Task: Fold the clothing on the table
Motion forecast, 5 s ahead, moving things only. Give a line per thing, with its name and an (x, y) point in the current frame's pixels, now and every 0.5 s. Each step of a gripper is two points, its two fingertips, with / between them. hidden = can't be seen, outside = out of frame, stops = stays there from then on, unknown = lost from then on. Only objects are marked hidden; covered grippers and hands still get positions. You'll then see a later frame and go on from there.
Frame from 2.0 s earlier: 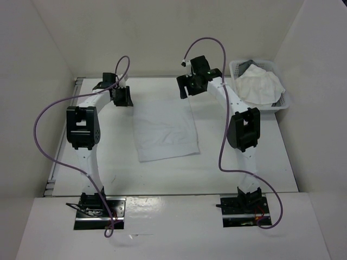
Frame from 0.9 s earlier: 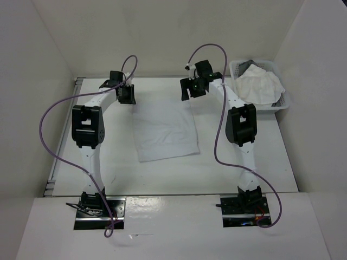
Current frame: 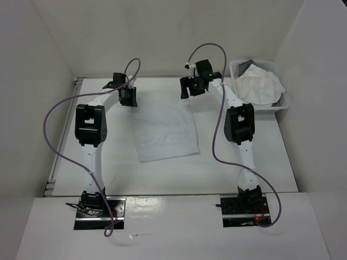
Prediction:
white cloth: (165, 129) (165, 129) (168, 130) (171, 131) stops
robot's left gripper: (133, 105)/(137, 105) (137, 105)/(137, 105) (143, 105)/(143, 105) (147, 107)/(147, 107) stops
robot's right gripper: (182, 98)/(192, 95) (181, 96)/(191, 93) (180, 97)/(190, 94) (190, 104)/(199, 102) (192, 102)/(202, 101) (193, 102)/(201, 101) (193, 103)/(200, 102) (190, 102)/(194, 101) stops

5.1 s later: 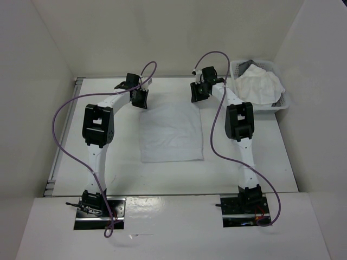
white cloth: (171, 133) (171, 133) (170, 131) (170, 128) (169, 126) (169, 119) (169, 121) (169, 126) (168, 128) (167, 133) (167, 135)
robot's left gripper: (146, 108)/(146, 108) (146, 108)/(146, 108) (146, 108)/(146, 108) (145, 102)/(145, 102) (143, 95)/(143, 95) (141, 89)/(141, 89) (138, 104)/(138, 104) (137, 105)/(137, 105) (136, 112)/(136, 112) (135, 117)/(135, 117) (132, 125)/(136, 129)
robot's right gripper: (192, 102)/(197, 101) (195, 101)/(196, 101) (195, 101)/(195, 101) (196, 97)/(196, 97) (197, 96)/(197, 96) (199, 84)/(199, 84) (199, 98)/(199, 98) (201, 96)/(201, 96) (199, 107)/(199, 107) (198, 112)/(198, 112) (195, 121)/(200, 116)

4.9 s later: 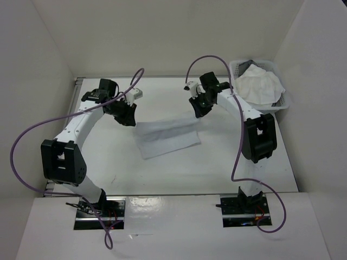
robot's left gripper: (133, 123)/(135, 124) (130, 133)/(133, 137) (119, 126)/(128, 130) (128, 132)/(135, 134) (133, 135)/(138, 136) (135, 135)/(139, 135) (137, 132)/(139, 132) (137, 124)/(138, 124) (135, 123)/(135, 123) stops
robot's right gripper: (197, 117)/(198, 116) (195, 128)/(202, 120) (190, 127)/(198, 119) (195, 129)/(204, 120) (200, 125)/(209, 118) (200, 125)/(210, 117) (200, 125)/(210, 118) (200, 126)/(210, 119) (191, 137)/(198, 129) (186, 146)/(192, 138) (185, 151)/(191, 143)

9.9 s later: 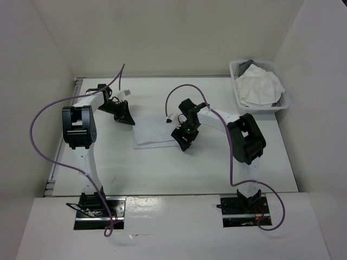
robot's left gripper: (135, 124)/(135, 124) (133, 121)/(133, 121) (128, 124)/(135, 122) (119, 109)/(128, 110) (140, 130)/(147, 132) (140, 135)/(147, 137) (138, 138)/(146, 139) (138, 138)/(145, 139) (138, 139)/(145, 140) (130, 128)/(135, 130) (128, 124)/(134, 127)
robot's right gripper: (183, 151)/(188, 143) (183, 151)/(188, 143) (183, 151)/(188, 143) (185, 141)/(191, 132) (189, 138)/(197, 128) (189, 141)/(197, 132) (186, 145)/(193, 136) (202, 126)/(212, 122) (199, 128)/(208, 124) (199, 129)/(208, 125) (200, 131)/(209, 127)

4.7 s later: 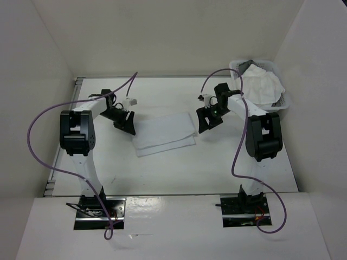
robot's left gripper: (130, 132)/(135, 134) (125, 122)/(132, 125) (127, 121)/(132, 124) (131, 125)/(135, 127) (136, 133)/(136, 133) (135, 138)/(135, 138) stops
robot's right gripper: (200, 132)/(208, 128) (200, 131)/(209, 128) (201, 132)/(210, 128) (202, 133)/(210, 129) (202, 133)/(210, 129) (198, 137)/(206, 135) (197, 131)/(203, 130) (195, 130)/(200, 130) (189, 132)/(194, 132) (189, 133)/(192, 133) (192, 134)/(192, 134)

